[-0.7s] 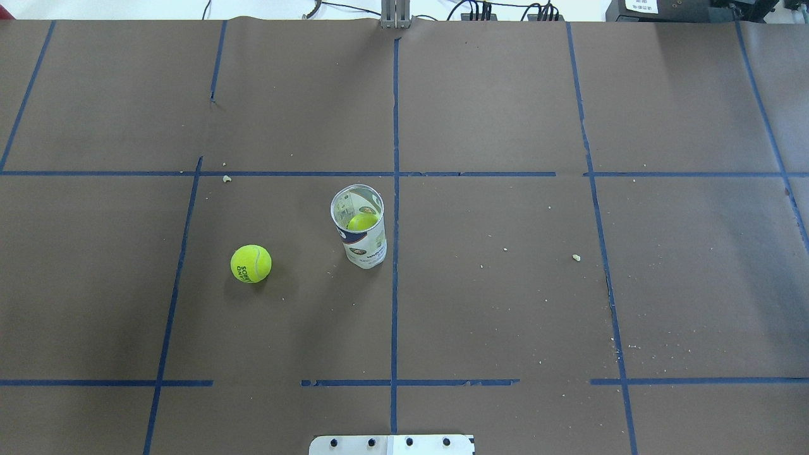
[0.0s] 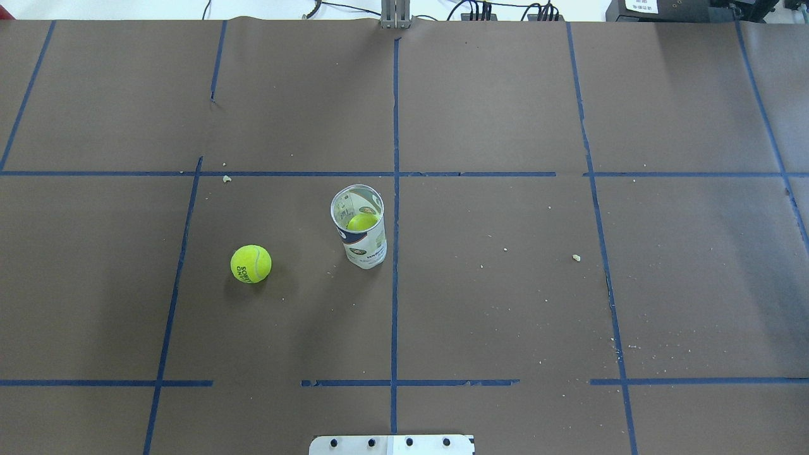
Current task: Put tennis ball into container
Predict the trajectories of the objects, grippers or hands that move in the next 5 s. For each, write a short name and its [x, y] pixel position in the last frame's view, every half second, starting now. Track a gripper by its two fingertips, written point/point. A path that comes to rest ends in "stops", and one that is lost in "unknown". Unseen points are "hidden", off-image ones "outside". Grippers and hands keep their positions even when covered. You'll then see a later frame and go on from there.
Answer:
yellow tennis ball: [250, 264] [250, 264] [250, 264] [250, 264] [250, 264] [251, 263] [252, 262] [243, 252] [219, 211] [279, 186] [337, 181]
black robot gripper: outside outside [198, 169]/[135, 168] [255, 210]/[200, 213] [266, 243]/[214, 245] [268, 250]/[221, 251] [269, 255]/[227, 254] [262, 249]/[222, 247] [243, 206]/[192, 206] [303, 180]/[251, 185] [359, 174]/[311, 183]

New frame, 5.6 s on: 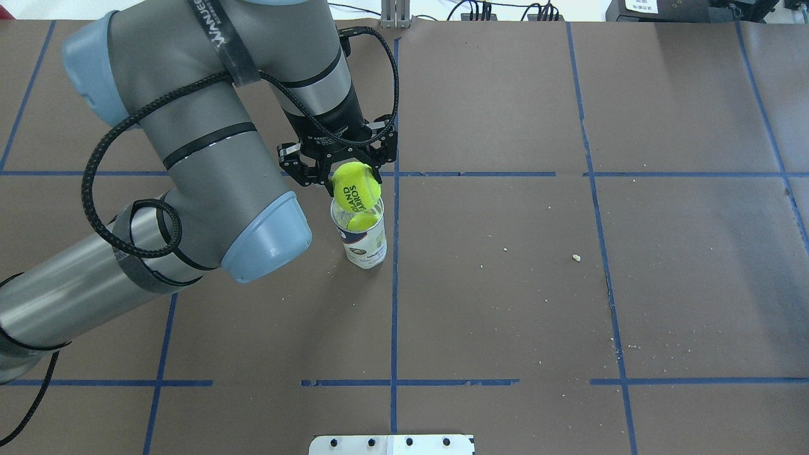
yellow tennis ball: [355, 187] [354, 193] [358, 215] stops
black robot gripper: [377, 179]/[330, 190] [375, 179]/[322, 192] [367, 177]/[296, 195] [310, 150]/[239, 161] outside outside outside outside outside outside outside

